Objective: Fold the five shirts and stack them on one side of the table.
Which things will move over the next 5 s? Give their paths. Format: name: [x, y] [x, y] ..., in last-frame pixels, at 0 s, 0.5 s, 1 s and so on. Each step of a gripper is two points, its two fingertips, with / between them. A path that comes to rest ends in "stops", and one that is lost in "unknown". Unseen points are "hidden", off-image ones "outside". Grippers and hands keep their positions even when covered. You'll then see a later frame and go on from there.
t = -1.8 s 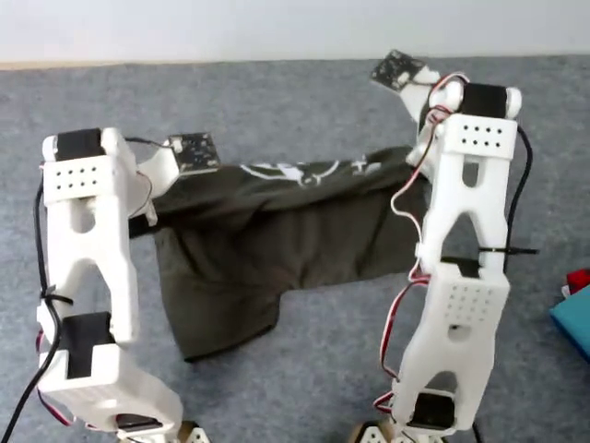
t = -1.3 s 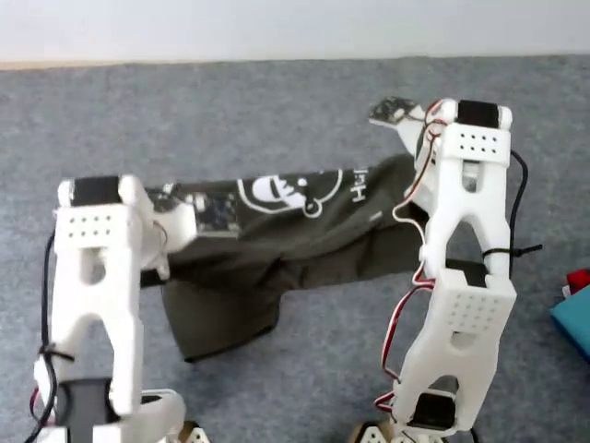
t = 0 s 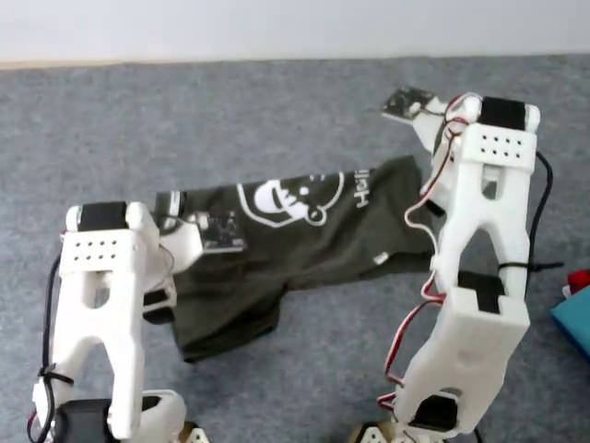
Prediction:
left gripper: [170, 298]/[165, 319] [175, 249]/[158, 262] [178, 253]/[160, 250] [191, 251]/[173, 247] [195, 246]/[179, 243] [195, 246]/[179, 243] [195, 246]/[179, 243] [195, 246]/[179, 243] [162, 219]/[145, 217] [129, 191]/[112, 192] [96, 163]/[78, 166]
right gripper: [442, 213]/[456, 205] [431, 202]/[446, 193] [412, 203]/[432, 197] [405, 217]/[427, 212] [390, 243]/[410, 241] [413, 242]/[433, 241] [407, 222]/[428, 219] [402, 202]/[423, 197] [395, 204]/[416, 197] [388, 205]/[409, 197] [382, 207]/[402, 197]

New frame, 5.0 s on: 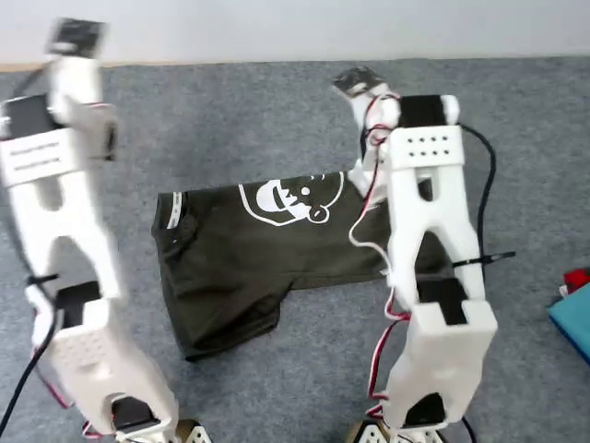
right gripper: [382, 207]/[402, 197] [324, 262]/[336, 247] [266, 317]/[271, 296] [245, 334]/[247, 311] [249, 327]/[252, 304] [245, 327]/[247, 306] [235, 337]/[235, 323] [234, 325]/[236, 318] [239, 288]/[242, 281] [230, 267]/[235, 261] [242, 234]/[253, 221]

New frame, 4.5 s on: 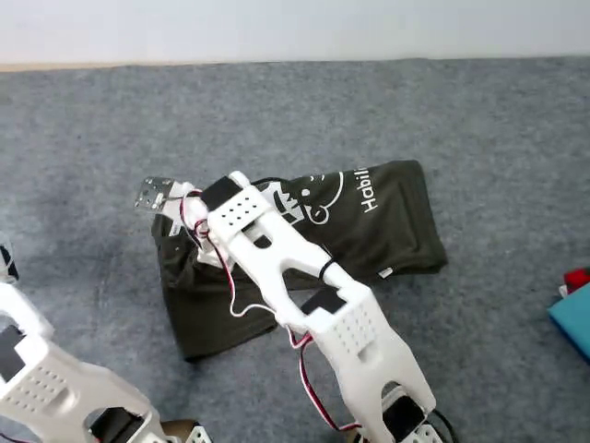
right gripper: [230, 267]/[235, 261] [242, 234]/[253, 221] [245, 264]/[257, 251] [251, 281]/[264, 268] [276, 258]/[290, 244] [260, 245]/[275, 231] [257, 255]/[271, 241] [253, 265]/[267, 251] [249, 255]/[263, 241] [245, 240]/[259, 225] [246, 243]/[259, 228]

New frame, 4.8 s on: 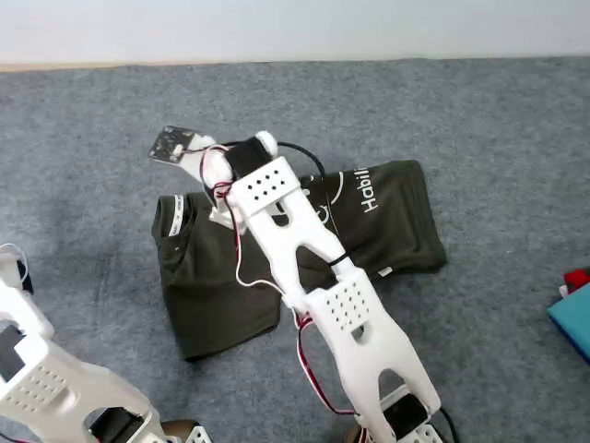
dark olive printed T-shirt: [283, 246] [283, 246] [283, 246] [283, 247] [282, 248] [284, 246] [293, 238] [298, 233] stops
right gripper: [242, 231]/[256, 216] [248, 271]/[258, 254] [241, 339]/[243, 318] [230, 362]/[231, 342] [227, 357]/[228, 345] [226, 337]/[228, 330] [235, 295]/[238, 289] [240, 267]/[243, 261] [254, 247]/[261, 238] [280, 236]/[291, 225] [307, 231]/[320, 218]

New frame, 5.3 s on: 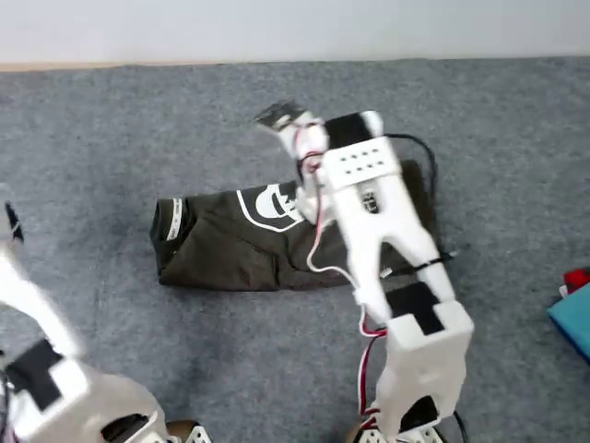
dark olive printed T-shirt: [299, 232] [299, 232] [299, 232] [299, 232] [299, 232] [299, 232] [299, 232] [319, 231] [347, 230] [343, 230] [311, 229]
left gripper: [11, 263]/[2, 267] [60, 239]/[46, 242] [108, 253]/[92, 253] [118, 263]/[102, 261] [104, 264]/[88, 263] [92, 265]/[77, 264] stops
right gripper: [323, 227]/[338, 214] [393, 212]/[412, 205] [409, 216]/[430, 214] [407, 220]/[429, 219] [403, 221]/[425, 219] [399, 223]/[419, 221] [396, 228]/[408, 226] [419, 227]/[426, 227] [439, 222]/[446, 221] [396, 222]/[403, 219] [319, 216]/[325, 211]

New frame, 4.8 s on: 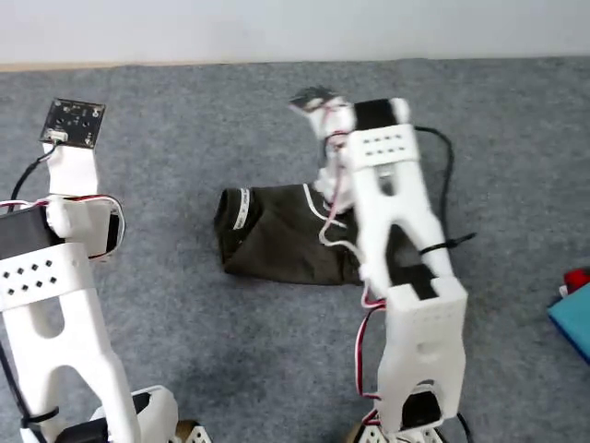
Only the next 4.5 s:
dark olive printed T-shirt: [322, 230] [295, 227] [287, 228] [287, 228] [287, 228] [286, 230] [281, 233] stops
left gripper: [92, 264]/[77, 263] [92, 264]/[77, 263] [92, 264]/[77, 263] [94, 267]/[78, 266] [95, 269]/[79, 269] [95, 269]/[79, 268] [90, 269]/[75, 269] [67, 273]/[51, 274] [55, 275]/[39, 277] [53, 276]/[38, 278]
right gripper: [347, 211]/[353, 207] [278, 223]/[284, 218] [254, 230]/[260, 224] [268, 218]/[279, 207] [299, 207]/[313, 192] [288, 241]/[303, 227] [260, 246]/[273, 231] [240, 275]/[253, 258] [242, 265]/[254, 248] [232, 270]/[243, 253]

